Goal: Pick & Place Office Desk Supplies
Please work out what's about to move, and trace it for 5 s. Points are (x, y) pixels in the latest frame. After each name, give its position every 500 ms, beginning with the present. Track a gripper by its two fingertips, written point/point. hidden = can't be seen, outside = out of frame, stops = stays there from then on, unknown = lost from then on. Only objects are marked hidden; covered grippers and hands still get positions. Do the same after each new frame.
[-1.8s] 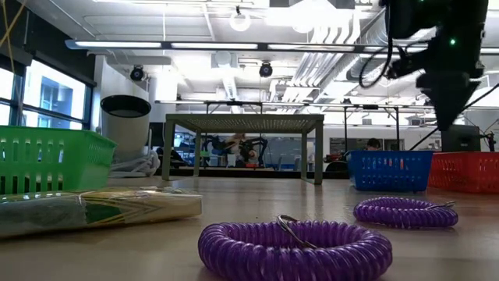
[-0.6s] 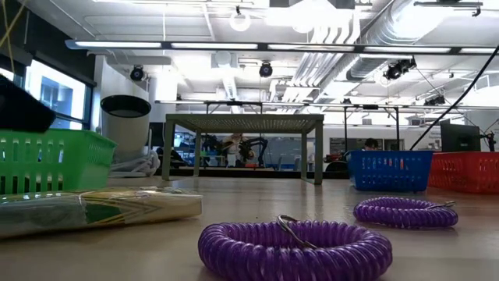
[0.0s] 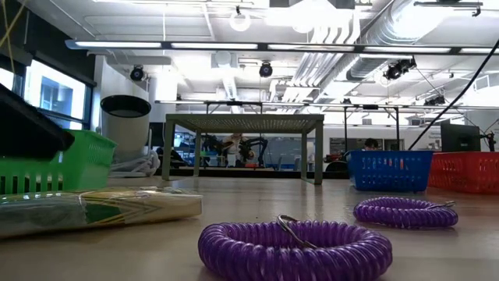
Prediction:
pack of yellow pencils: (94, 211) (94, 211) (97, 210) (121, 206) (148, 151) (66, 70) (22, 56) (28, 71) (27, 101) (20, 140) (28, 162)
robot's left gripper: (79, 130)/(72, 131) (77, 165)/(70, 180) (79, 204)/(77, 230) (93, 235)/(96, 252) (133, 139)/(143, 133) (92, 13)/outside outside (13, 43)/(33, 42) (31, 62)/(50, 63) (28, 87)/(59, 91) outside

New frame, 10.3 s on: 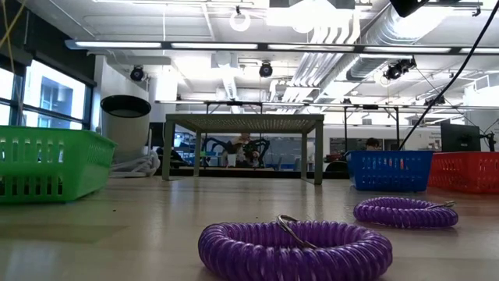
orange-handled scissors: hidden hidden hidden (170, 5) (199, 5) (229, 5) (254, 11) (271, 27) (289, 42) (335, 59) (401, 76)
robot's right gripper: outside outside outside outside/(333, 5) outside/(292, 22) outside/(263, 18) outside/(251, 25) (248, 6)/(248, 7) (250, 9)/(250, 9) (352, 49)/(352, 50) (439, 64)/(439, 64)

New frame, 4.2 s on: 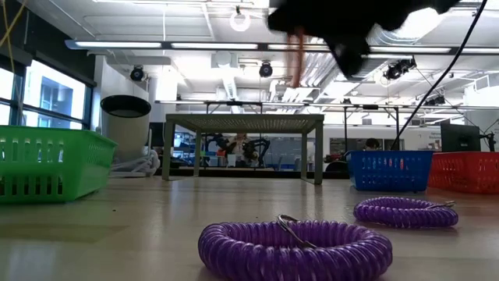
orange-handled scissors: (296, 48) (361, 65) (427, 82) (479, 96) hidden hidden hidden hidden hidden hidden hidden
robot's right gripper: (266, 25)/(266, 25) (403, 53)/(403, 53) (459, 92)/(459, 92) (468, 110)/(468, 110) (459, 137)/(459, 137) (465, 149)/(465, 149) (457, 140)/(460, 136) (410, 76)/(409, 84) outside (384, 73)/(336, 93) (378, 196)/(339, 180)

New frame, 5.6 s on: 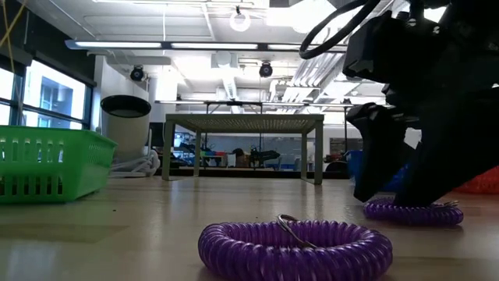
purple coil keychain: (413, 212) (413, 210) (408, 184) (412, 105) (391, 137) (382, 155) (382, 159) stops
robot's left gripper: outside outside outside outside outside (221, 17)/outside (109, 2)/outside outside outside outside outside
robot's right gripper: (400, 225)/(366, 208) (392, 222)/(383, 217) (385, 182)/(384, 181) (401, 84)/(401, 84) (384, 133)/(384, 133) (377, 142)/(374, 131) (380, 108)/(378, 95) (395, 40)/(383, 50) outside outside outside

